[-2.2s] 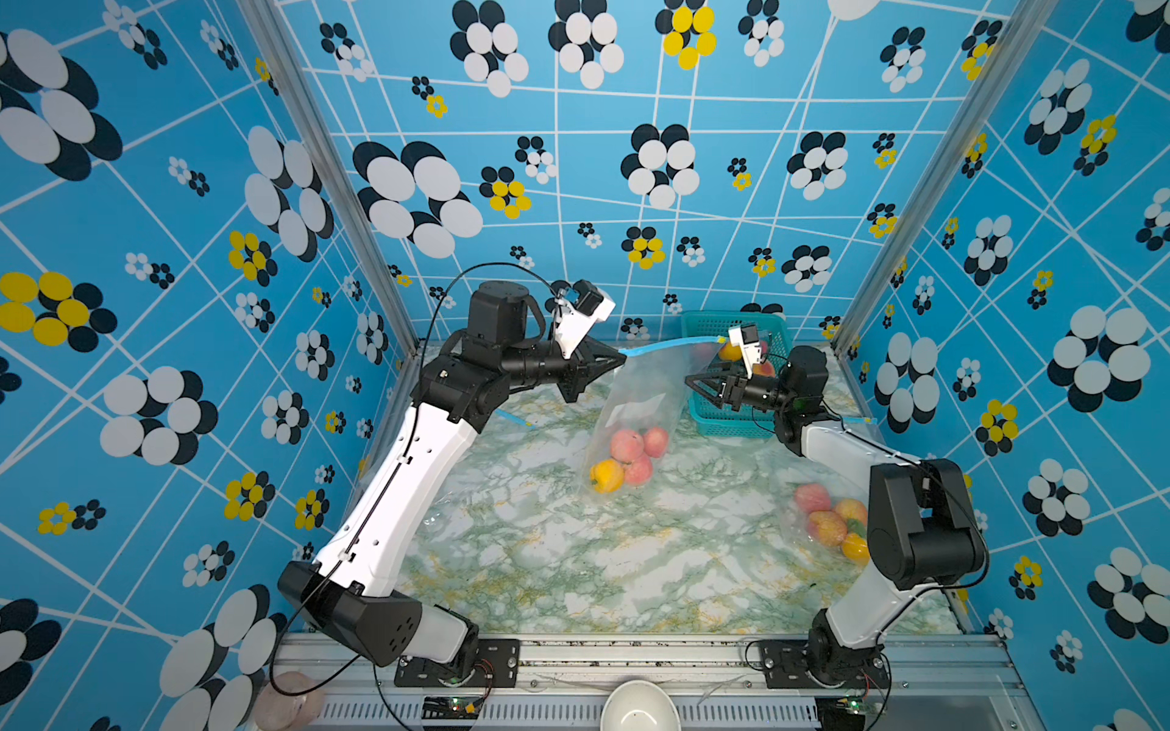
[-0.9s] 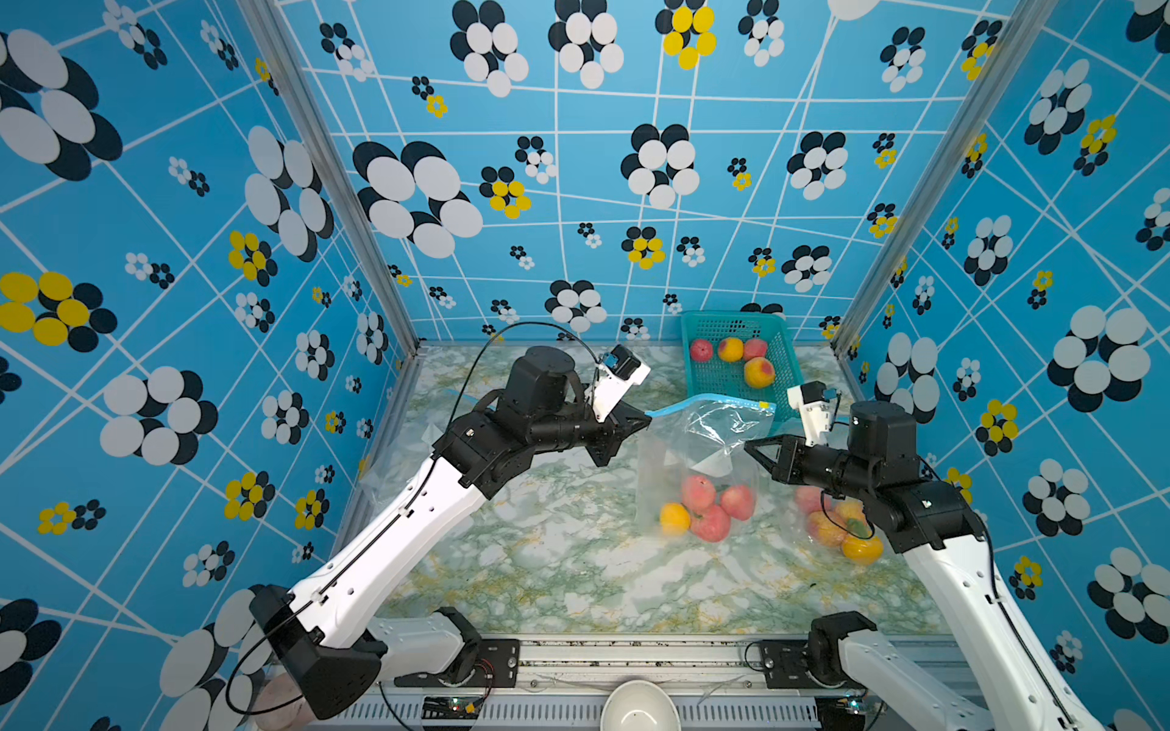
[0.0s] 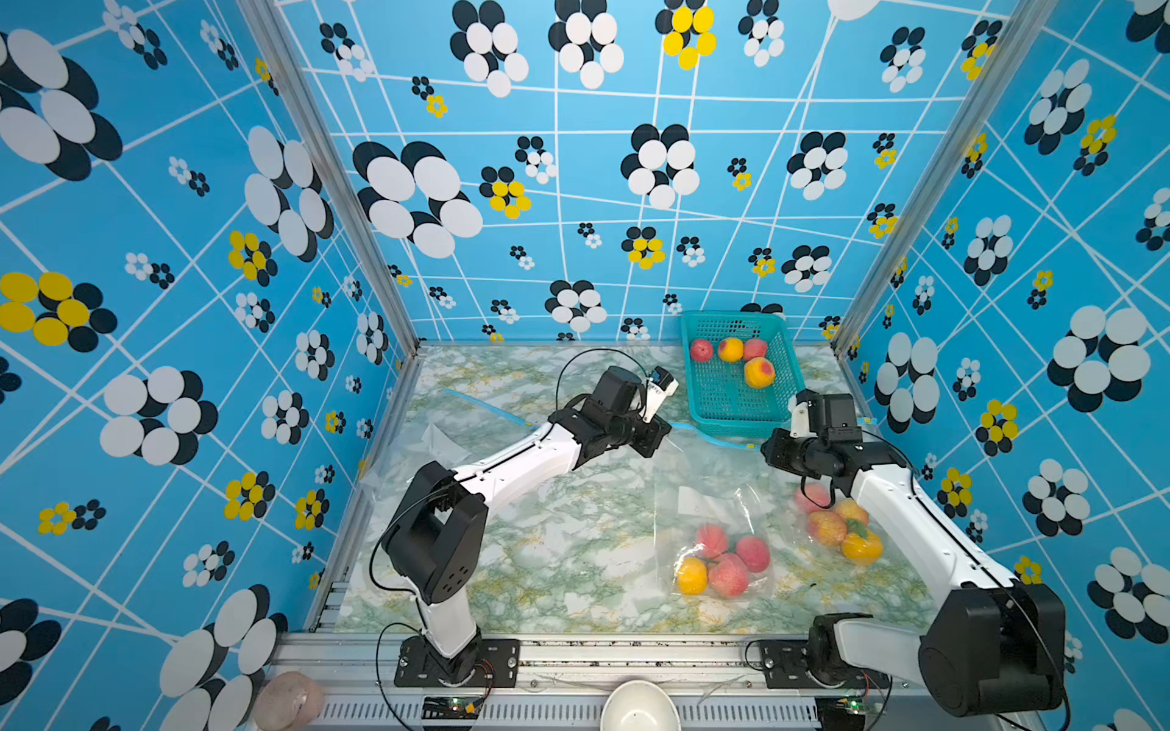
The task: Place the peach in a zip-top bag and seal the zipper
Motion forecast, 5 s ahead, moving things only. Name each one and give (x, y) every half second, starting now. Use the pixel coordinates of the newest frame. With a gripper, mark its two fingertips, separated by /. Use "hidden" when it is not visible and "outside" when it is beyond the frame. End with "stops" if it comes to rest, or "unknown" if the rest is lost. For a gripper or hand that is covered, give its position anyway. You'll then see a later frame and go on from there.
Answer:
robot's left gripper: (670, 429)/(670, 429) (644, 423)/(658, 429) (553, 414)/(574, 417) (515, 441)/(534, 448) (500, 442)/(517, 450) (500, 449)/(507, 452) (504, 454)/(504, 454) (558, 436)/(558, 436) (525, 425)/(545, 432) (514, 439)/(533, 445) (508, 441)/(517, 444)
robot's right gripper: (762, 448)/(771, 452) (727, 460)/(745, 464) (714, 463)/(733, 467) (713, 463)/(732, 466) (713, 452)/(732, 455) (713, 445)/(732, 449) stops

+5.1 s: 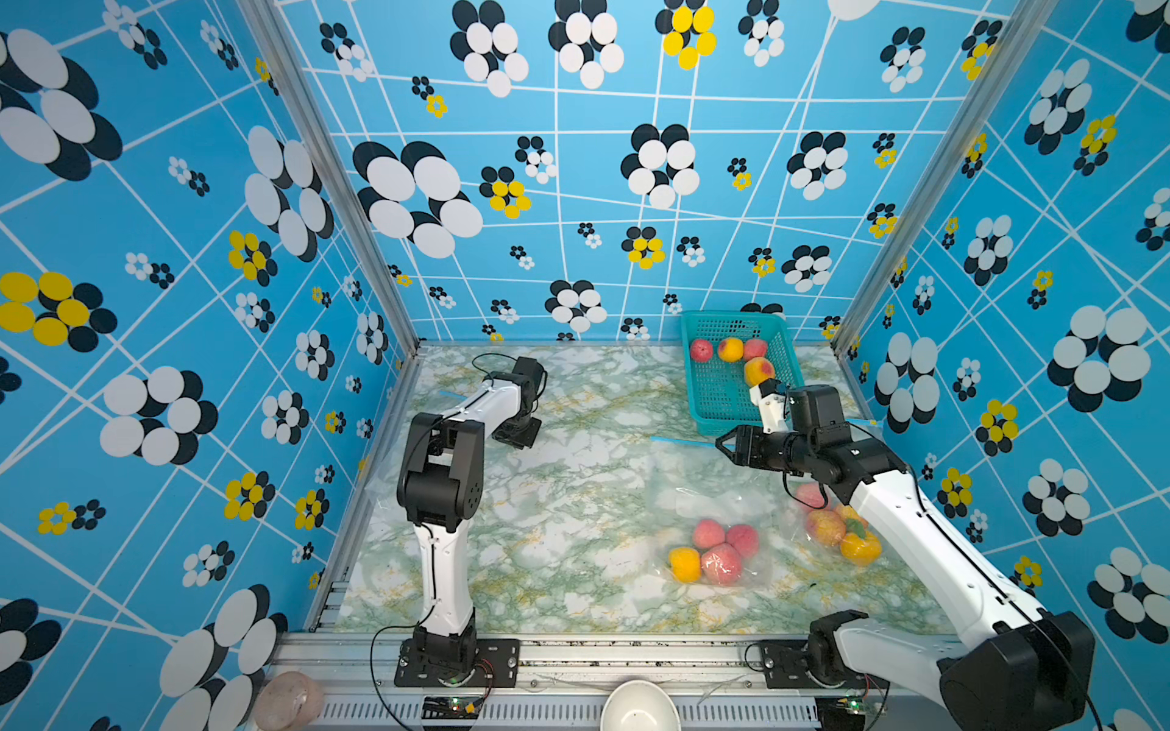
clear bag with blue zipper: (461, 455) (476, 455) (521, 455) (603, 495) (619, 505) (618, 486) (611, 477) (605, 475) (592, 471) (589, 469) (583, 468)
robot's left gripper: (508, 441)/(516, 445) (512, 447)/(512, 447) (572, 434)/(572, 434) (651, 516)/(651, 516) (657, 524)/(662, 534) (658, 466)/(666, 471) (622, 491)/(625, 492) stops
robot's right gripper: (717, 443)/(737, 447) (718, 443)/(738, 446) (716, 444)/(736, 448) (724, 438)/(745, 447) (710, 458)/(729, 469) (689, 460)/(705, 471) (685, 469)/(698, 477) (681, 470)/(686, 473) (667, 456)/(671, 459) (666, 468)/(679, 477) (658, 462)/(663, 465)

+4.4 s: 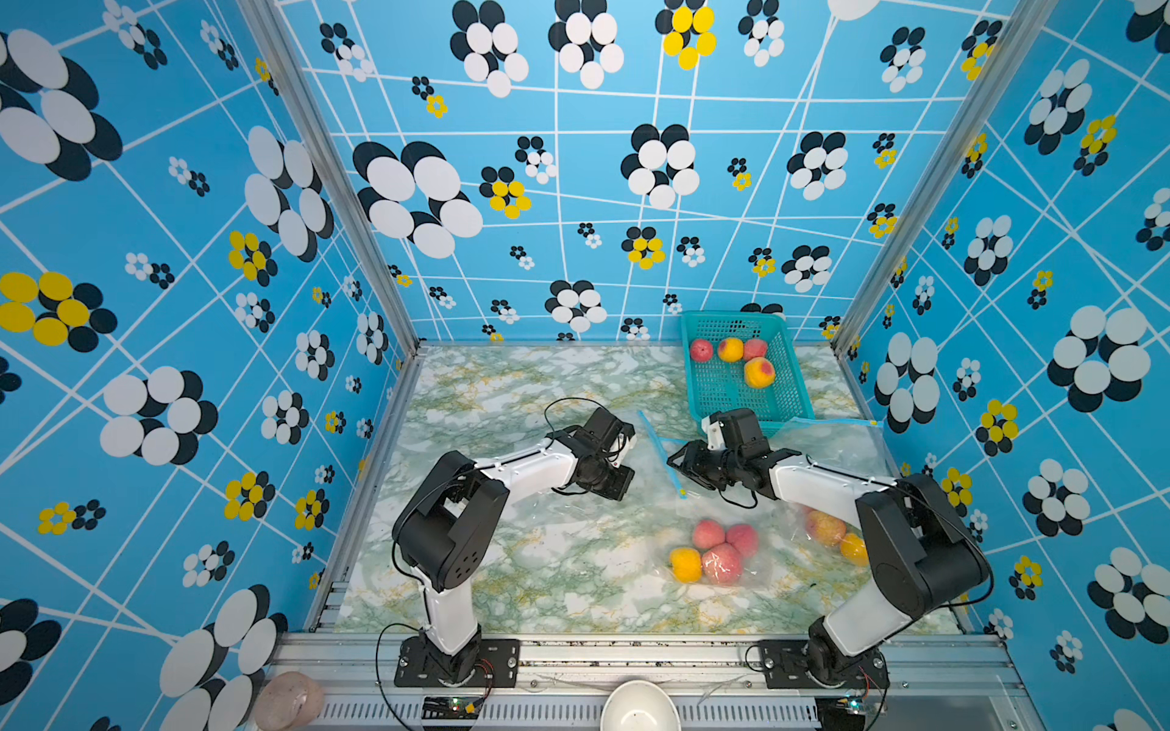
clear bag with blue zipper: (590, 470) (584, 468) (580, 467) (578, 467) (575, 467) (574, 468) (574, 468) (576, 470) (577, 466) (585, 447) (584, 440)
robot's left gripper: (624, 490)/(624, 490) (622, 493)/(622, 493) (621, 486)/(626, 488) (581, 427)/(590, 427) (558, 454)/(563, 453) (561, 453)/(566, 452) (563, 452)/(567, 451) (562, 453)/(567, 452) (562, 455)/(566, 454) (570, 402)/(581, 403) (625, 391)/(647, 395)
robot's right gripper: (668, 462)/(682, 471) (659, 463)/(664, 467) (657, 459)/(667, 466) (649, 443)/(664, 450) (643, 445)/(659, 451) (641, 448)/(654, 453) (631, 442)/(637, 447) (638, 458)/(646, 463) (635, 459)/(636, 459) (658, 430)/(658, 430) (640, 429)/(640, 429)

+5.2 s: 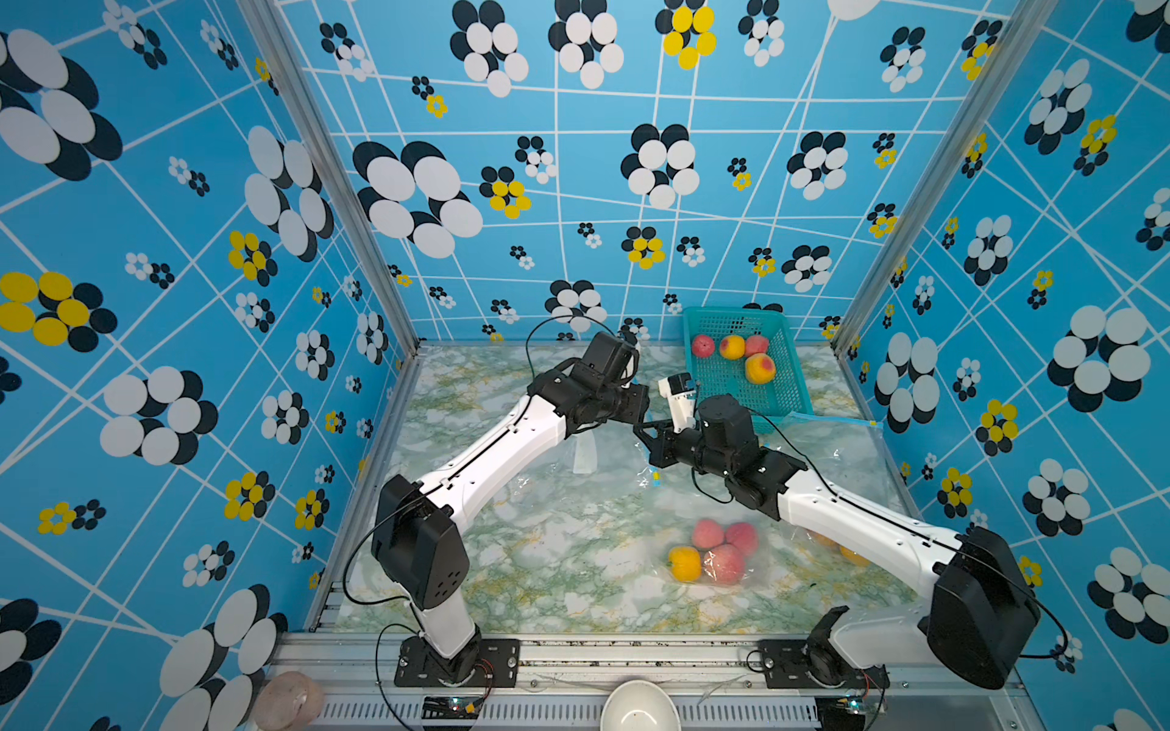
robot's left gripper: (624, 399)/(648, 404) (628, 405)/(641, 410) (636, 409)/(636, 409) (645, 405)/(645, 405) (645, 403)/(645, 403) (645, 404)/(645, 404) (637, 406)/(637, 406) (630, 410)/(646, 417) (622, 419)/(626, 420) (611, 403)/(611, 403) (609, 432)/(610, 432)
robot's right gripper: (634, 429)/(635, 429) (632, 430)/(633, 430) (632, 433)/(642, 430) (657, 431)/(676, 432) (654, 430)/(672, 435) (649, 415)/(665, 422) (658, 426)/(658, 426) (655, 417)/(656, 417) (658, 414)/(658, 414) (640, 433)/(640, 434) (623, 429)/(634, 434)

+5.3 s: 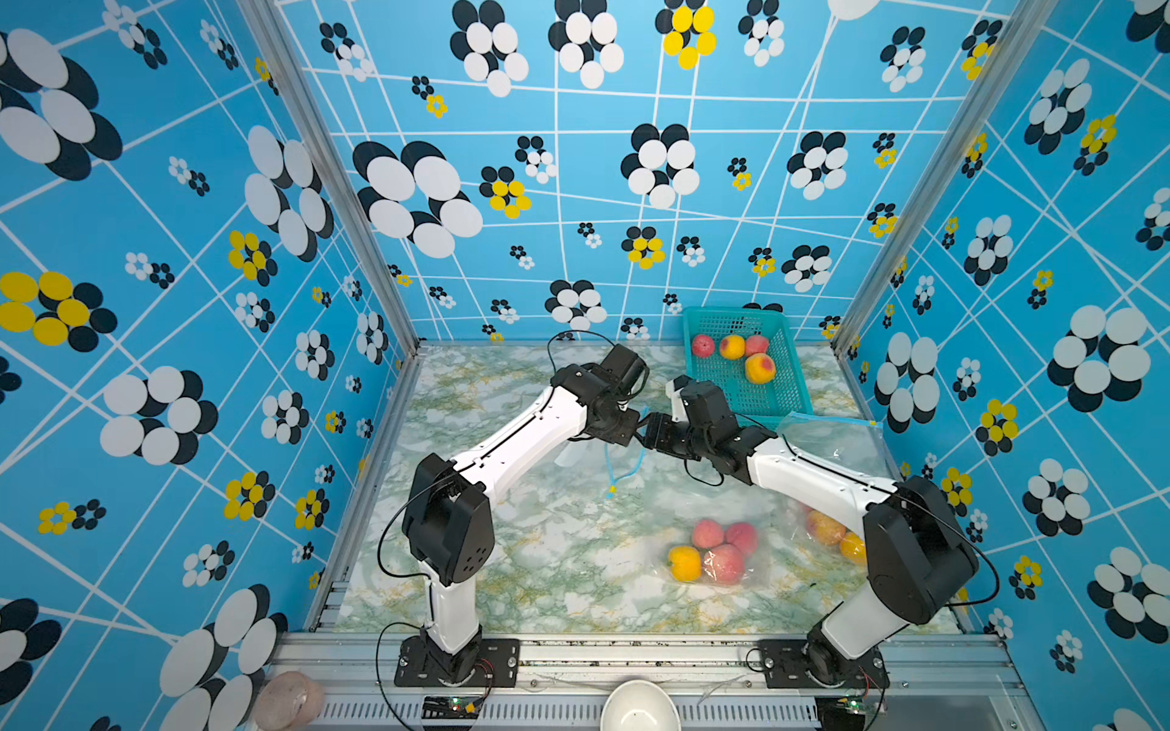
yellow-orange peach: (759, 369) hidden hidden hidden hidden hidden (704, 349) (645, 429) (614, 442) (602, 440) (592, 439)
robot's right gripper: (633, 429)/(651, 436) (709, 378)/(742, 386) (739, 371)/(778, 370) (748, 372)/(785, 369) (746, 369)/(776, 366) (749, 365)/(778, 363) (689, 355)/(718, 354) (636, 430)/(655, 430) (631, 420)/(654, 425) (685, 374)/(705, 384) (682, 370)/(701, 373)

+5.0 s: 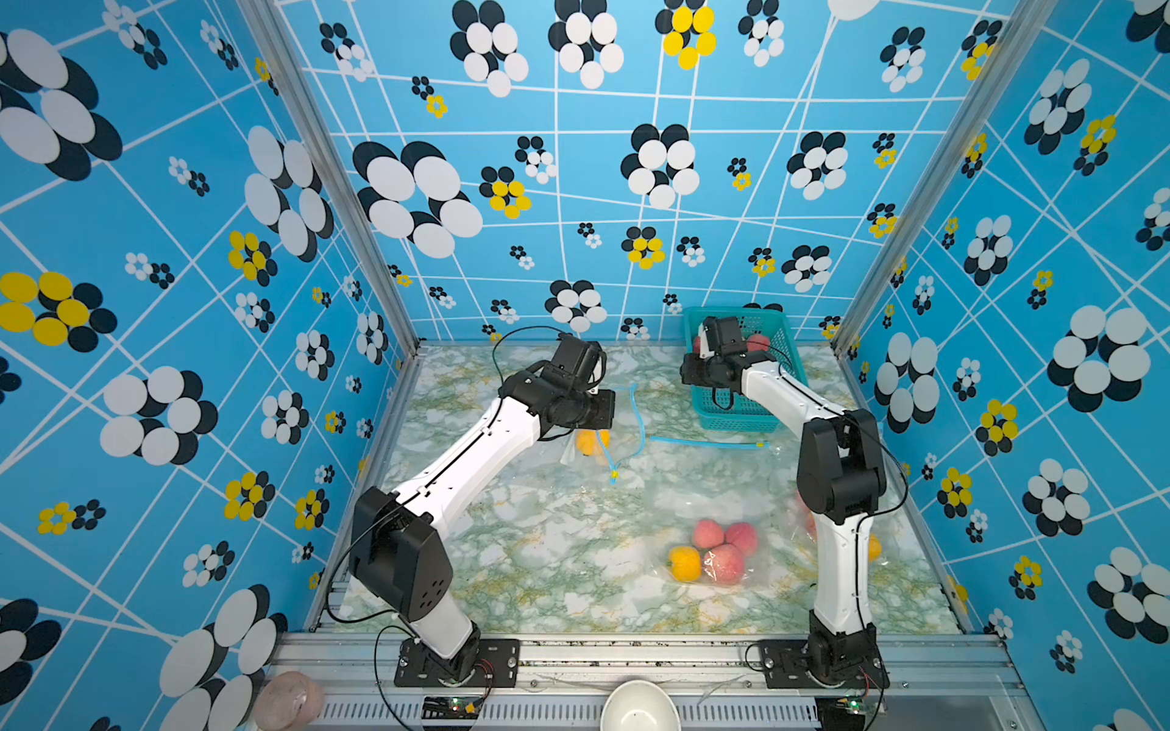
teal plastic basket: (744, 367) (724, 367) (686, 373) (702, 373) (701, 373) (695, 377) (685, 390) stops
yellow-orange peach: hidden hidden (647, 384) (684, 391) (718, 395) (730, 393) (712, 394) stops
pink peach: (704, 345) hidden (629, 373) (653, 378) (667, 382) (663, 389) (650, 407) (646, 413) stops
pink peach: (757, 345) (715, 344) (662, 356) (667, 356) (667, 356) (659, 361) (641, 376) (634, 384) stops
robot's right gripper: (682, 370)/(701, 373) (667, 386)/(675, 384) (650, 424)/(664, 415) (713, 396)/(737, 405) (752, 395)/(775, 408) (748, 405)/(756, 409) (748, 406)/(757, 407) (745, 401)/(768, 401) (692, 371)/(719, 369) (690, 381)/(717, 380) (695, 383)/(719, 384)

